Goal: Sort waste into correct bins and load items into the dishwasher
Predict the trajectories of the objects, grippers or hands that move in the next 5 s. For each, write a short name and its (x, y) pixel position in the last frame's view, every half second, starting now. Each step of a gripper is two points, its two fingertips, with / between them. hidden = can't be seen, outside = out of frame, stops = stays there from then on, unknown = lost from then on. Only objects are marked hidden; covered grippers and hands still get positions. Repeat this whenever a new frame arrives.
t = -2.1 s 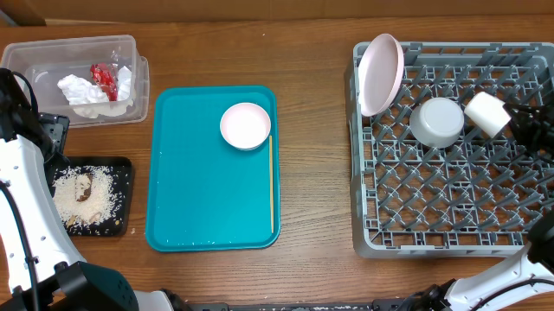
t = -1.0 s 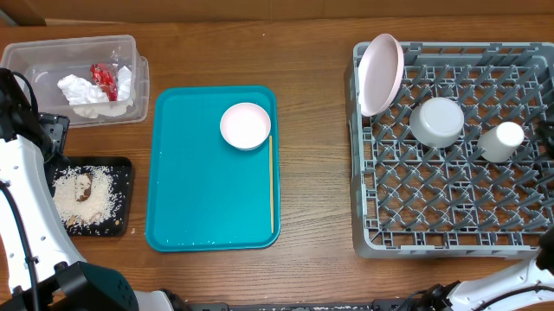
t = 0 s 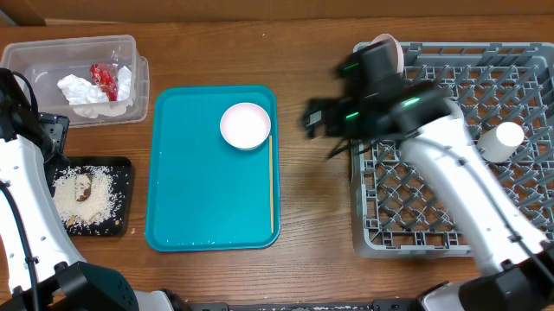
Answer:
wooden chopstick: (271, 183) (271, 183) (271, 183) (270, 183) (265, 184) (297, 171) (358, 152) (382, 157) hidden hidden hidden
small pink bowl: (245, 126) (245, 126) (245, 126) (246, 126) (239, 125) (220, 124) (220, 124) (220, 124) (220, 124) (220, 124) (222, 128)
robot's right gripper: (299, 130)/(341, 127) (246, 179)/(268, 172) (257, 185)/(278, 179) (256, 186)/(275, 181) (270, 184)/(271, 184) (281, 166)/(281, 166) (378, 148)/(378, 148) (384, 154)/(394, 154) (352, 128)/(362, 129) (223, 98)/(257, 89) (202, 141)/(233, 118)

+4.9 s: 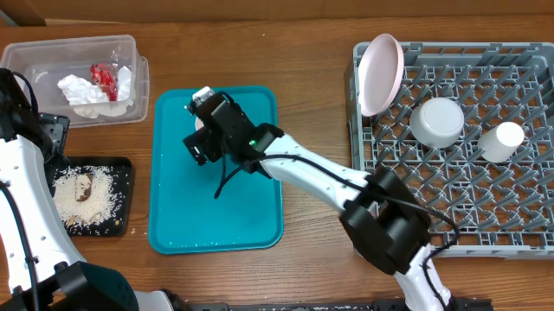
small pink bowl: (220, 124) (231, 146) (238, 157) hidden hidden (247, 153) (387, 107) (425, 117) (431, 143) (440, 162) (445, 177)
robot's right gripper: (195, 142)/(227, 118) (224, 154)/(251, 133) (227, 168)/(256, 143) (206, 177)/(224, 161) (221, 180)/(223, 178) (228, 164)/(228, 164) (397, 88)/(397, 88) (425, 130)/(425, 130) (447, 155)/(447, 155) (455, 153)/(455, 153) (491, 174)/(492, 176)

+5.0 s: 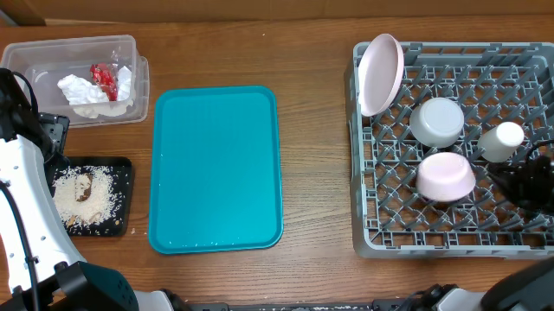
small pink bowl: (445, 177) (443, 179) (443, 181) (445, 186) stops
robot's right gripper: (491, 174)/(492, 176) (499, 172)/(500, 172) (450, 164)/(450, 164) (459, 187)/(460, 187) (455, 172)/(460, 175) (398, 194)/(437, 202) (397, 194)/(438, 202) (385, 180)/(423, 179) (358, 198)/(394, 177) (380, 184)/(423, 173) (401, 176)/(446, 175)

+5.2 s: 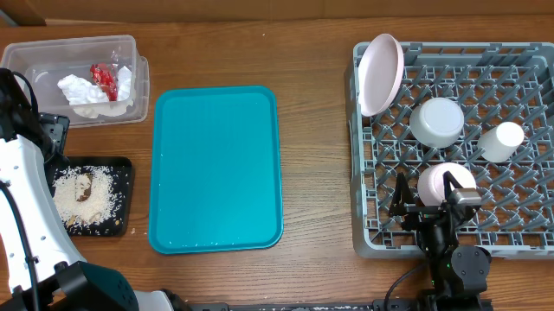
robot's left gripper: (43, 187)/(54, 138) (43, 187)/(54, 138) (43, 186)/(54, 138) (43, 186)/(54, 138) (42, 188)/(52, 140) (65, 216)/(82, 168) (121, 219)/(140, 177) (137, 220)/(153, 188) (147, 191)/(186, 180) (142, 185)/(188, 181) (140, 183)/(188, 182)

